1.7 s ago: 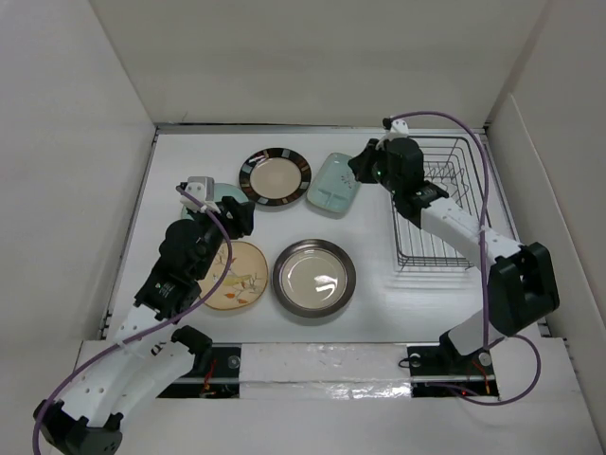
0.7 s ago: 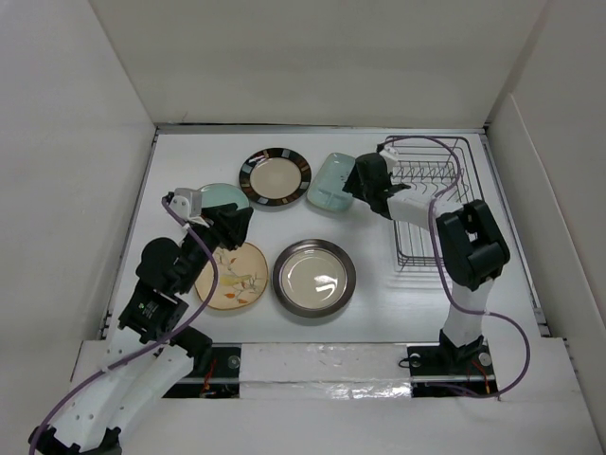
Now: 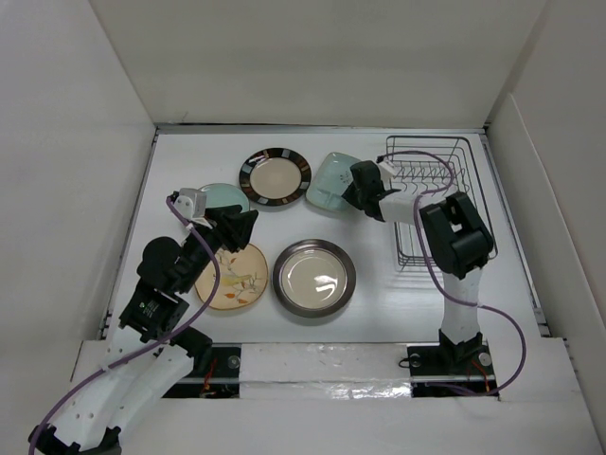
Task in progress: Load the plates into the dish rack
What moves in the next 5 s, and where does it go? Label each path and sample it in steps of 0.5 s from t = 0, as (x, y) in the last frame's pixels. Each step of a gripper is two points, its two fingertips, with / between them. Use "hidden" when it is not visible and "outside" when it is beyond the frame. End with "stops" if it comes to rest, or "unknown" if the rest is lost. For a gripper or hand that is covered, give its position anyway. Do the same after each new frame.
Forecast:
pale green rectangular plate: (333, 183) (335, 180) (381, 145) (453, 121) (476, 137) (466, 156) hidden (461, 168) (457, 179) stops
robot's left gripper: (241, 205)/(256, 210) (241, 205)/(256, 210) (243, 206)/(258, 211) (236, 218)/(251, 229) (221, 227)/(237, 241) (220, 227)/(236, 241) (220, 227)/(236, 241) (221, 226)/(237, 240) (221, 226)/(238, 239) (221, 225)/(237, 238) (237, 222)/(240, 223)
robot's right gripper: (346, 193)/(351, 196) (349, 191)/(349, 191) (369, 157)/(369, 157) (491, 136)/(491, 136) (500, 137)/(500, 137) (488, 149)/(488, 149) (487, 147)/(487, 147) (481, 158)/(481, 158) (470, 175)/(470, 175) (459, 172)/(486, 171) (373, 118)/(374, 118)

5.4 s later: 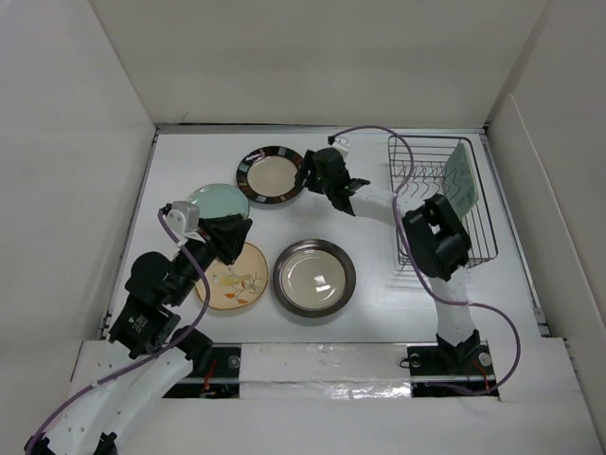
cream plate with dark striped rim: (272, 174) (272, 174) (271, 173) (320, 145) (399, 118) (478, 133) (463, 155) (457, 172) stops
robot's left gripper: (241, 215)/(250, 218) (245, 213)/(257, 217) (242, 211)/(254, 215) (237, 211)/(250, 215) (221, 215)/(234, 220) (222, 220)/(235, 226) (223, 221)/(236, 228) (223, 221)/(236, 228) (225, 219)/(239, 226) (232, 215)/(238, 217) (220, 210)/(230, 212)
robot's right gripper: (298, 173)/(317, 179) (285, 178)/(297, 189) (292, 185)/(292, 185) (299, 175)/(299, 175) (436, 126)/(436, 126) (502, 140)/(502, 140) (486, 152)/(486, 152) (476, 176)/(476, 176) (471, 156)/(496, 165) (381, 140)/(381, 140) (250, 202)/(264, 200)

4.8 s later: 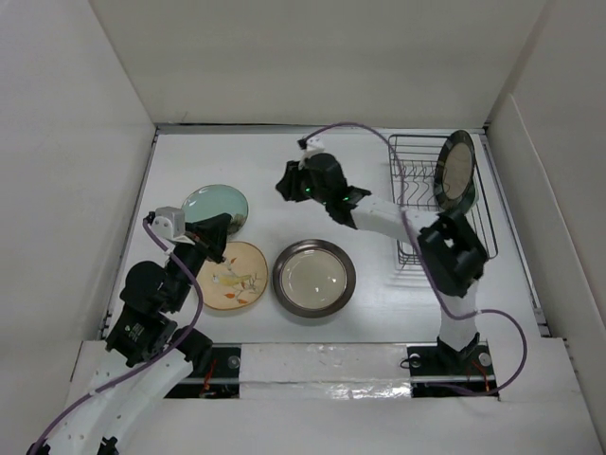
round teal flower plate: (214, 211) (214, 211) (212, 211) (226, 194) (329, 154) (446, 139) (445, 167) hidden (438, 174) (442, 174) (444, 173)
robot's left gripper: (227, 213)/(230, 213) (225, 210)/(237, 211) (224, 209)/(237, 211) (219, 209)/(232, 211) (220, 211)/(233, 213) (222, 212)/(235, 216) (223, 213)/(237, 216) (225, 213)/(239, 216) (228, 212)/(241, 216) (230, 212)/(243, 215) (230, 212)/(234, 212)
robot's right gripper: (278, 184)/(286, 182) (243, 206)/(256, 207) (234, 213)/(238, 215) (242, 209)/(242, 209) (347, 134)/(347, 134) (479, 147)/(479, 147) (469, 158)/(469, 158) (476, 148)/(476, 148) (457, 168)/(457, 168) (437, 159)/(465, 163) (312, 181)/(312, 181)

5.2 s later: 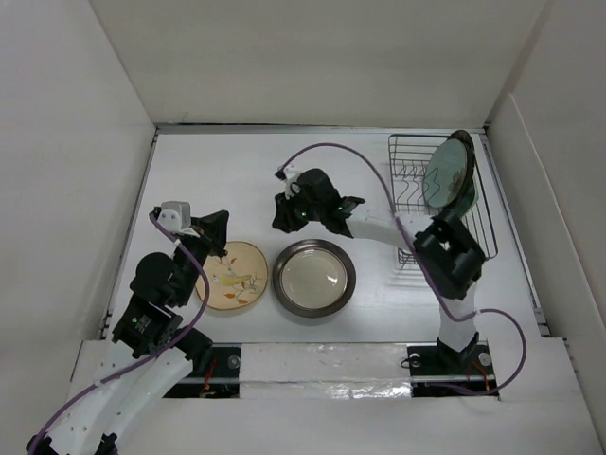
tan bird plate: (232, 275) (232, 275) (230, 268) (227, 252) (322, 152) (412, 125) hidden (427, 172) (430, 173) stops
robot's right gripper: (272, 224)/(276, 221) (249, 247)/(257, 239) (244, 257)/(246, 255) (236, 244)/(236, 244) (353, 141)/(353, 141) (461, 130)/(461, 130) (468, 140)/(468, 140) (444, 158)/(444, 158) (429, 147)/(452, 150) (315, 203)/(320, 200) (316, 246)/(334, 237)

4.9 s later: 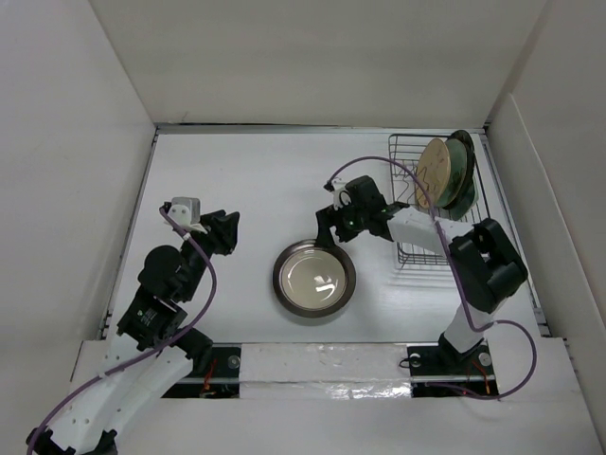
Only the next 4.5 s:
cream plate with metallic rim: (314, 278) (314, 278) (296, 295) (295, 249) (392, 143) (438, 144) (423, 155) (413, 162) (409, 168) (411, 169)
robot's right gripper: (315, 245)/(333, 235) (321, 256)/(333, 251) (316, 271)/(316, 271) (313, 225)/(313, 225) (420, 143)/(420, 143) (461, 141)/(461, 141) (444, 146)/(444, 146) (433, 156)/(433, 156) (417, 159)/(430, 160) (394, 145)/(429, 151)

